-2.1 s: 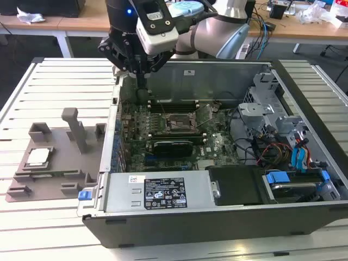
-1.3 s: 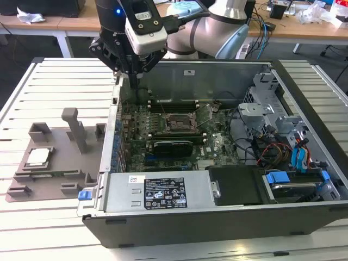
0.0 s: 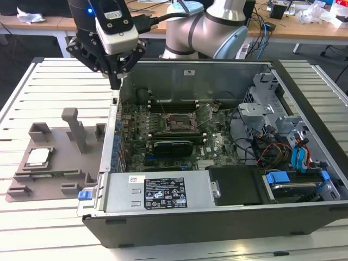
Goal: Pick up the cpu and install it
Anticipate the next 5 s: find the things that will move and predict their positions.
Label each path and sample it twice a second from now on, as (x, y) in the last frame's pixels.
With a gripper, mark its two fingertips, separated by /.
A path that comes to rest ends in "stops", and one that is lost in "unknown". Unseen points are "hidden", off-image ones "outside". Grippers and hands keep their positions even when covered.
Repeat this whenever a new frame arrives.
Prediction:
gripper: (117, 89)/(116, 89) (110, 89)/(110, 89) (101, 89)/(101, 89) (94, 89)/(94, 89) (85, 89)/(85, 89) (76, 89)/(75, 89) (69, 89)/(68, 89) (61, 90)/(61, 90) (53, 90)/(53, 90) (45, 90)/(44, 90) (38, 90)/(38, 90)

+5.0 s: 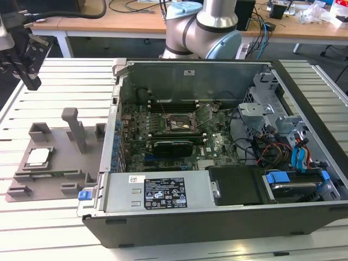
gripper: (38, 90)/(38, 90) (33, 90)/(32, 90) (29, 90)/(28, 90) (22, 90)/(22, 90) (16, 90)/(16, 90) (10, 91)/(10, 91) (3, 91)/(3, 91) (3, 91)/(3, 91) (3, 91)/(2, 91) (5, 91)/outside (16, 89)/outside

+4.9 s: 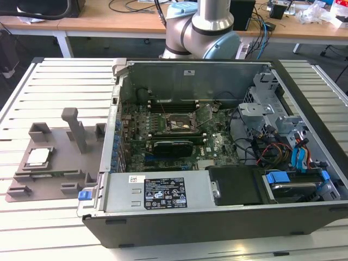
gripper: (15, 89)/outside (16, 90)/outside (17, 92)/outside (18, 94)/outside (19, 95)/outside (20, 96)/outside (21, 98)/outside (23, 101)/outside (22, 104)/outside (23, 104)/outside (25, 108)/outside

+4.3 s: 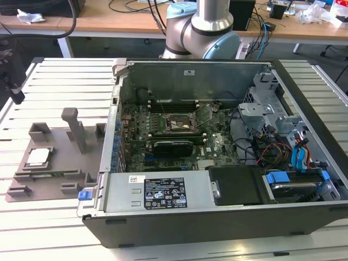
gripper: (23, 104)/outside (25, 107)/outside (26, 109)/outside (27, 111)/outside (29, 113)/outside (30, 115)/(2, 117) (31, 117)/(3, 118) (32, 118)/(4, 119) stops

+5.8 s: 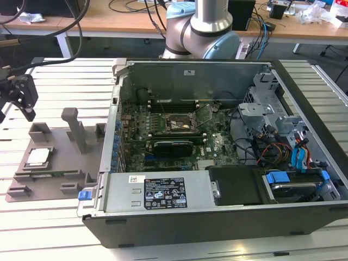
gripper: (34, 121)/(6, 122) (34, 122)/(7, 123) (35, 123)/(8, 124) (36, 124)/(9, 125) (36, 125)/(10, 126) (37, 126)/(10, 127) (38, 127)/(11, 128) (39, 128)/(12, 130) (40, 131)/(14, 132) stops

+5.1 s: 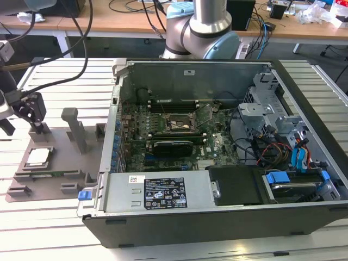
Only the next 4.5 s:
gripper: (42, 133)/(16, 134) (42, 134)/(17, 135) (43, 135)/(17, 136) (43, 136)/(18, 137) (44, 137)/(19, 138) (44, 138)/(19, 140) (44, 141)/(19, 142) (45, 142)/(20, 143) stops

